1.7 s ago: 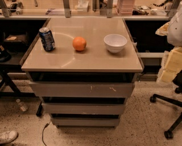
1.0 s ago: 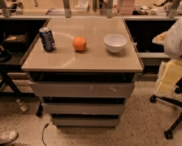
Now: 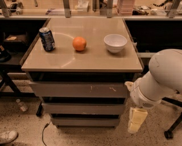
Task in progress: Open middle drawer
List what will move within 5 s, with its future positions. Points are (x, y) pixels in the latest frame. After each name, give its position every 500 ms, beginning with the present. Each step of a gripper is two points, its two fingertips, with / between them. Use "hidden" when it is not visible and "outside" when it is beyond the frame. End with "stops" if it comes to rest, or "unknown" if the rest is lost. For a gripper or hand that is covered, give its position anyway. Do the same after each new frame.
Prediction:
robot gripper: (125, 83)/(132, 131) (125, 85)/(130, 133) (123, 88)/(128, 134) (121, 91)/(125, 134) (119, 94)/(122, 134) (117, 97)/(118, 135) (114, 101)/(113, 137) (111, 103)/(110, 137) (109, 103)/(108, 134) (108, 102)/(107, 133) (106, 101)/(105, 131)

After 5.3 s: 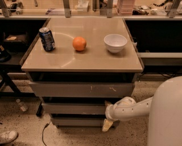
gray drawer: (84, 108) (83, 109) (83, 110) (82, 112) (82, 113) (82, 113) (82, 113) (82, 113) (82, 114) (82, 115) (81, 116)
robot gripper: (106, 101)/(104, 131) (105, 105)/(105, 136) (104, 108)/(105, 140) (104, 112)/(106, 145) (106, 114)/(109, 145) (107, 115)/(110, 145) (104, 114)/(108, 145) (103, 115)/(108, 145) (103, 117)/(109, 145) (103, 119)/(110, 145) (103, 121)/(111, 145)

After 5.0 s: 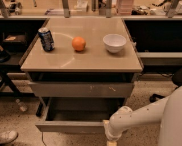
gray drawer: (81, 116) (81, 118) (81, 120) (81, 121) (81, 121) (81, 121) (81, 121) (81, 123) (82, 125) (83, 126) (83, 127)
robot gripper: (103, 121)/(111, 145) (105, 126)/(113, 145) (107, 130)/(116, 145) (109, 132)/(117, 145) (109, 132)/(117, 145) (109, 131)/(117, 145) (109, 131)/(117, 145) (111, 137)/(120, 145) (114, 142)/(124, 145) outside outside

